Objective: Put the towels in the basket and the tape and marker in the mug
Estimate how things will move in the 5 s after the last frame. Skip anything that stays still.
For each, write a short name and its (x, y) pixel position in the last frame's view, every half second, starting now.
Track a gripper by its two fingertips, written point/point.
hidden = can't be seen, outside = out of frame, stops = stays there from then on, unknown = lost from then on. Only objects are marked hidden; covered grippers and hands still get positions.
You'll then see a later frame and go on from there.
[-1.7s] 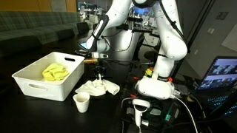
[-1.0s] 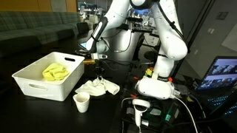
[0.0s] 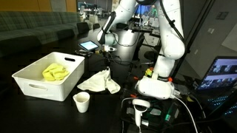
white towel: (100, 83) (101, 80) (102, 75) (100, 65) (97, 50) (95, 42) (88, 32) (79, 24) (65, 36) (61, 66) (59, 76)
gripper: (108, 70)/(108, 70) (108, 67)/(108, 67) (106, 61)/(105, 61) (101, 46)/(101, 46) (98, 31)/(97, 31) (94, 18)/(94, 18) (87, 1)/(87, 1) outside outside (42, 0)/outside (57, 20)/(40, 15)

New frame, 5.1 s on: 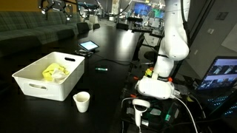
gripper: (65, 24)/(47, 20) (88, 38)/(74, 35) (101, 49)/(90, 48) (106, 53)/(96, 52) (112, 54)/(104, 54) (112, 56)/(106, 59) (107, 58)/(103, 62) (107, 61)/(106, 65) (106, 64)/(106, 68) (106, 65)/(106, 70) (105, 66)/(104, 71)

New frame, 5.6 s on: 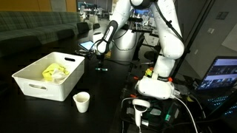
green marker: (101, 69) (101, 69) (101, 69) (101, 69) (101, 69) (101, 69) (102, 68) (103, 66) (103, 64) (102, 65) (101, 66)
gripper: (103, 65)/(102, 70) (102, 66)/(101, 71) (102, 67)/(101, 72) (102, 66)/(101, 71) (101, 66)/(101, 71) (101, 67)/(101, 71) (101, 67)/(101, 70) (101, 67)/(101, 68) (102, 66)/(102, 66) (100, 65)/(100, 65) (95, 66)/(95, 67)

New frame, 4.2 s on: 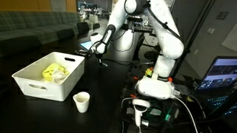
green marker: (103, 64) (102, 65) (101, 66) stops
gripper: (101, 65)/(101, 66) (98, 65)/(98, 66) (93, 66)/(94, 67) (96, 66)/(97, 67) (99, 65)/(100, 68) (98, 63)/(99, 67) (97, 63)/(100, 68) (99, 62)/(102, 66) (98, 62)/(101, 66) (99, 63)/(102, 67) (100, 59)/(103, 64)

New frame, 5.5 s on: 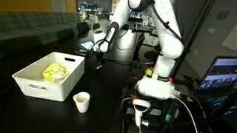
gripper: (99, 61)/(103, 65) (98, 62)/(102, 67) (98, 63)/(103, 67) (98, 64)/(103, 68) (98, 65)/(102, 68) (100, 66)/(101, 68) (100, 66)/(101, 67) (100, 66)/(100, 67) (100, 66)/(101, 66) (100, 63)/(101, 64) (98, 63)/(102, 66)

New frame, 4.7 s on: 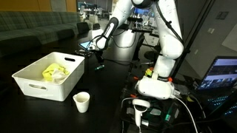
green marker: (100, 68) (100, 68) (100, 68) (100, 68) (100, 67) (99, 67) (99, 67) (99, 64) (97, 60) (96, 56) (91, 65)
gripper: (99, 63)/(101, 65) (98, 63)/(102, 67) (99, 65)/(103, 68) (98, 65)/(102, 69) (97, 65)/(101, 69) (98, 67)/(100, 69) (99, 67)/(100, 68) (99, 65)/(100, 65) (99, 57)/(100, 58) (96, 55)/(97, 56) (90, 65)/(91, 66)

